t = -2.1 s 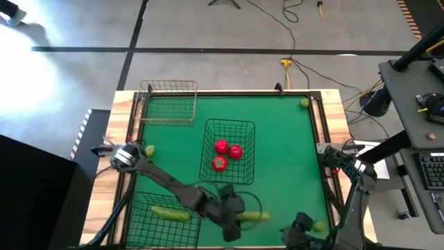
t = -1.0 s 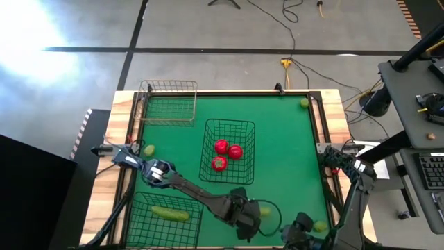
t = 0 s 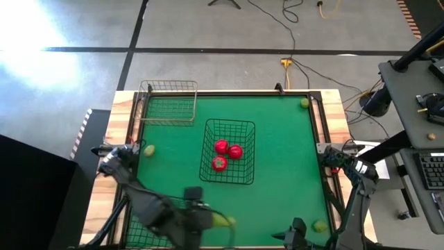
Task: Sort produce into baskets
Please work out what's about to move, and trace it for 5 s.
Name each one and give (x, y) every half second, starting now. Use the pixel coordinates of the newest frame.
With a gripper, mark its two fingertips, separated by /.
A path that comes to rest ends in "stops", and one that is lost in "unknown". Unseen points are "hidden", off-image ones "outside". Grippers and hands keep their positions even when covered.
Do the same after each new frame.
green cucumber: (216, 219) (169, 218) (164, 226) (162, 222) stops
small green fruit: (320, 226) (320, 226) (320, 226) (320, 226) (320, 226) hidden hidden hidden hidden hidden (281, 135)
robot's left gripper: (208, 214)/(208, 224) (162, 215)/(161, 225) (160, 223)/(158, 232) (159, 210)/(155, 227) (167, 204)/(167, 222) (178, 185)/(180, 204) (172, 146)/(178, 161) (197, 112)/(198, 124) (214, 99)/(215, 105) (236, 86)/(239, 90) (262, 91)/(265, 96)
robot's right gripper: outside/(272, 237) (251, 249)/(257, 237) (231, 220)/(238, 212) (289, 234)/(299, 224) (315, 239)/(321, 222) (326, 232)/(326, 216) (324, 231)/(323, 219) (283, 165)/(288, 158) (271, 107)/(278, 106) (268, 116)/(272, 112) (278, 139)/(280, 133)

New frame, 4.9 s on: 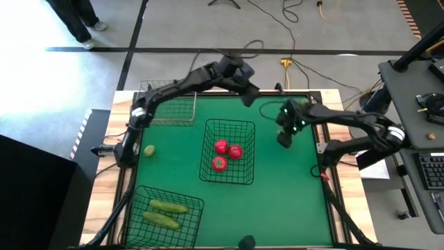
small green fruit: (282, 133) (276, 141) (271, 119) hidden hidden hidden (237, 105) stops
robot's left gripper: (258, 88)/(262, 93) (254, 99)/(257, 105) (241, 101)/(243, 106) (226, 103)/(228, 106) (223, 105)/(225, 108) (225, 95)/(229, 99) (231, 93)/(239, 98) (229, 102)/(239, 107) (233, 100)/(245, 104) (232, 103)/(243, 107) (234, 102)/(241, 105)
robot's right gripper: (277, 137)/(280, 131) (272, 145)/(274, 137) (266, 124)/(271, 119) (243, 103)/(249, 102) (236, 107)/(242, 107) (234, 104)/(244, 103) (259, 90)/(271, 85) (287, 81)/(299, 77) (289, 86)/(302, 82) (286, 87)/(299, 82) (284, 87)/(297, 82)

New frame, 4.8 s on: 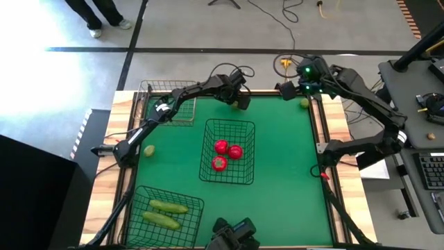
small green fruit: (237, 105) hidden hidden hidden (169, 107) (169, 106) (169, 103) (169, 102) (169, 106) stops
robot's left gripper: (233, 103)/(242, 106) (233, 99)/(239, 102) (217, 80)/(223, 85) (165, 81)/(173, 86) (165, 105)/(173, 107) (166, 105)/(174, 108) (165, 103)/(172, 105) (164, 100)/(173, 104) (164, 91)/(174, 95) (187, 78)/(197, 84) (205, 80)/(214, 88)
robot's right gripper: (284, 87)/(297, 82) (284, 87)/(297, 82) (284, 87)/(297, 82) (282, 92)/(294, 85) (281, 96)/(293, 89) (281, 111)/(292, 105) (274, 106)/(285, 101) (276, 110)/(287, 104) (285, 100)/(298, 95) (295, 103)/(304, 97) (300, 104)/(306, 96)

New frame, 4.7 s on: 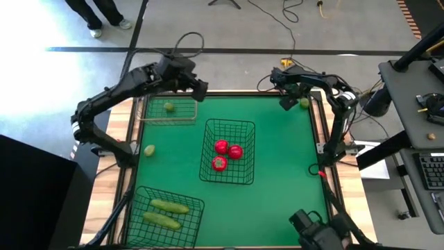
small green fruit: (305, 103) (305, 105) (305, 108) hidden hidden (246, 109) (246, 109) hidden hidden hidden hidden
robot's left gripper: (197, 76)/(207, 83) (206, 82)/(216, 90) (204, 85)/(214, 92) (207, 92)/(216, 99) (221, 100)/(230, 107) (230, 102)/(239, 109) (234, 100)/(242, 107) (238, 101)/(249, 108) (239, 101)/(251, 109) (242, 105)/(249, 115) (245, 106)/(249, 114)
robot's right gripper: (299, 101)/(306, 95) (301, 110)/(307, 101) (303, 113)/(308, 106) (280, 110)/(286, 106) (243, 105)/(248, 102) (241, 107)/(247, 102) (247, 98)/(255, 91) (284, 86)/(296, 80) (303, 94)/(316, 92) (299, 93)/(313, 90) (292, 93)/(306, 89)

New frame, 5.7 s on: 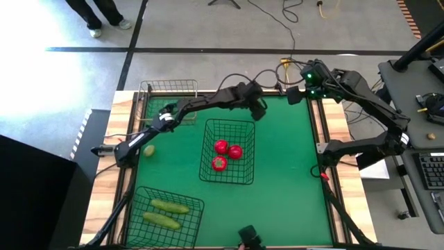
small green fruit: hidden hidden hidden hidden (173, 106) (178, 111) (184, 116) (189, 118) stops
robot's left gripper: (255, 98)/(258, 103) (237, 78)/(241, 82) (190, 82)/(195, 86) (170, 101)/(176, 102) (170, 103)/(174, 106) (169, 105)/(175, 108) (159, 104)/(169, 111) (148, 135)/(157, 144) (149, 141)/(157, 150) (149, 141)/(157, 150) (151, 146)/(159, 155)
robot's right gripper: (292, 93)/(306, 89) (296, 91)/(309, 87) (301, 90)/(315, 87) (279, 90)/(291, 86) (259, 111)/(269, 103) (257, 118)/(267, 110) (257, 118)/(267, 110) (257, 116)/(266, 107) stops

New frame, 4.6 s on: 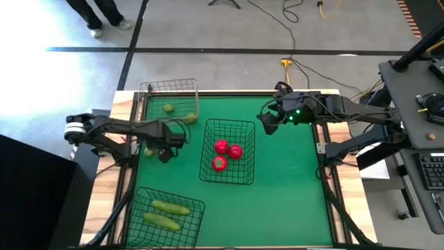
pale green oval fruit: (149, 151) hidden hidden hidden (148, 153) (150, 156) (147, 158) (145, 159) (142, 160) (141, 164) (142, 165)
robot's left gripper: (149, 142)/(158, 150) (151, 146)/(158, 155) (148, 151)/(155, 158) (147, 149)/(147, 149) (148, 146)/(148, 146) (154, 149)/(154, 149) (162, 151)/(162, 152) (152, 159)/(156, 166) (144, 156)/(145, 169) (144, 159)/(142, 170) (142, 161)/(141, 169)

